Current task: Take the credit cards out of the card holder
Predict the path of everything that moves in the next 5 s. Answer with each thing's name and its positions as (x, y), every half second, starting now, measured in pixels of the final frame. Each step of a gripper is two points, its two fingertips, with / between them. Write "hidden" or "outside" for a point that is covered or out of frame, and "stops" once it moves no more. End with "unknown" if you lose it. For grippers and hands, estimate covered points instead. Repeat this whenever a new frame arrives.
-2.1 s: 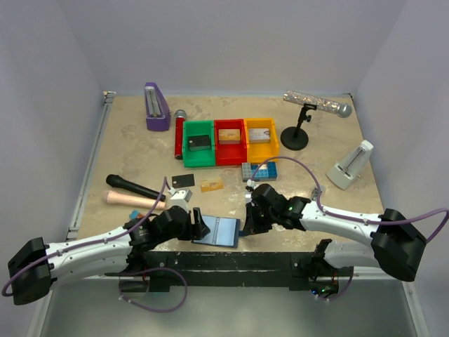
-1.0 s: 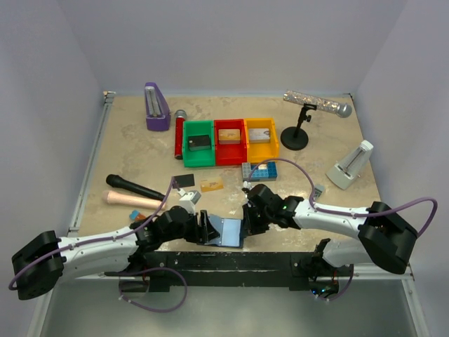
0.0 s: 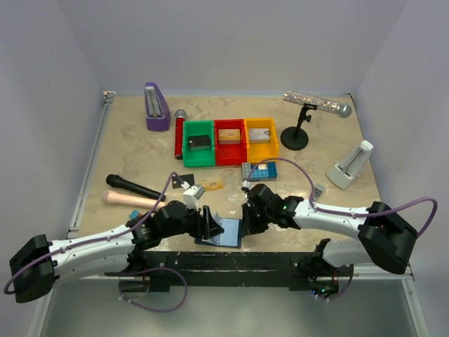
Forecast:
blue card holder: (219, 232) (218, 232) (218, 232) (215, 231) (211, 231) (209, 230) (209, 230) (209, 230) (211, 231) stops
robot's left gripper: (213, 226)/(223, 229) (220, 228)/(225, 230) (219, 227)/(222, 228) (209, 222)/(222, 228) (213, 223)/(227, 228) (213, 225)/(224, 229) (211, 225)/(221, 229) (206, 223)/(215, 226) (192, 218)/(202, 221) (187, 213)/(197, 214) (199, 219)/(200, 219)
robot's right gripper: (241, 234)/(241, 234) (241, 234)/(241, 234) (240, 234)/(240, 234) (238, 232)/(238, 232) (234, 230)/(234, 230) (233, 230)/(233, 230) (233, 230)/(233, 230) (234, 230)/(234, 230) (237, 231)/(238, 231) (240, 223)/(247, 221) (214, 224)/(220, 223)

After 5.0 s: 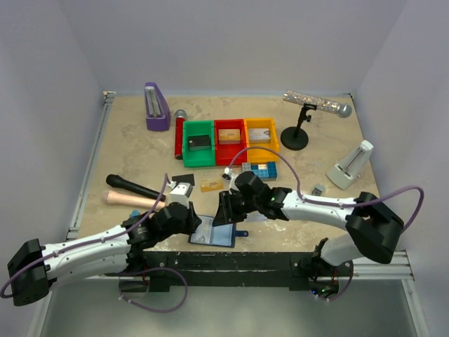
robot's left gripper: (198, 219)/(200, 220) (196, 226)/(196, 226) (197, 225)/(197, 225) (194, 226)/(194, 226) stops
robot's right gripper: (213, 224)/(219, 223) (206, 232)/(212, 231) (205, 232)/(211, 232) (205, 232)/(211, 233) (206, 232)/(212, 232) (206, 231)/(212, 232) (205, 227)/(211, 228) (204, 226)/(209, 228) (201, 225)/(206, 227) stops

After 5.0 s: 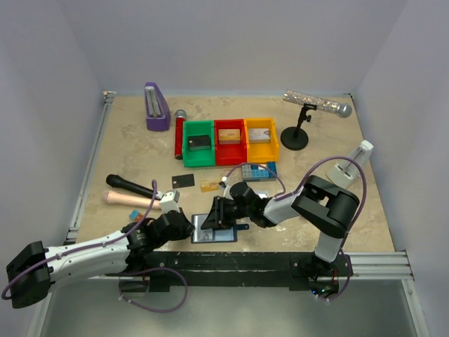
silver credit card: (206, 227) (207, 227) (208, 227) (210, 227) (212, 227) (217, 225) (224, 232) (230, 242) (237, 251) stops
robot's left gripper: (193, 226)/(193, 226) (193, 226)/(193, 226) (193, 226)/(193, 226) (193, 226)/(193, 226) (193, 226)/(193, 226) (193, 226)/(193, 226) (187, 225)/(188, 225) (191, 209)/(206, 213) (219, 223)/(223, 237) (227, 235)/(226, 243) (229, 243)/(229, 243)
robot's right gripper: (201, 228)/(206, 229) (204, 228)/(207, 229) (206, 229)/(209, 230) (208, 229)/(211, 229) (212, 229)/(213, 229) (217, 228)/(217, 228) (227, 225)/(227, 225) (234, 234)/(234, 234) (240, 251)/(240, 251) stops

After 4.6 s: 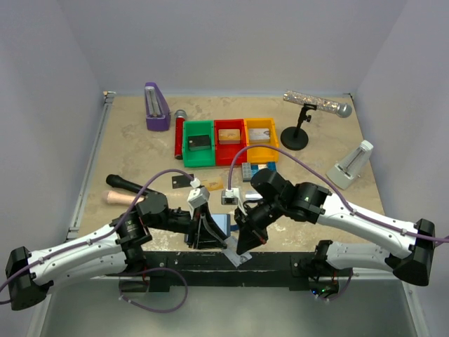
silver credit card: (236, 251) (233, 245) (223, 220) (219, 209) (220, 208) (226, 209) (260, 223) (258, 235) (255, 234) stops
robot's left gripper: (228, 239)/(227, 245) (227, 240)/(227, 240) (212, 215)/(212, 215) (209, 208)/(209, 208) (209, 207)/(209, 207) (209, 206)/(211, 211) (192, 207)/(205, 209) (189, 211)/(203, 212) (187, 214)/(202, 214) stops
robot's right gripper: (237, 252)/(237, 252) (238, 250)/(239, 238) (237, 225)/(242, 217) (230, 217)/(233, 213) (228, 214)/(230, 213) (232, 214)/(232, 214) (265, 228)/(265, 228) (262, 239)/(262, 239) (261, 238)/(261, 238) (263, 238)/(265, 238) (263, 238)/(269, 238)

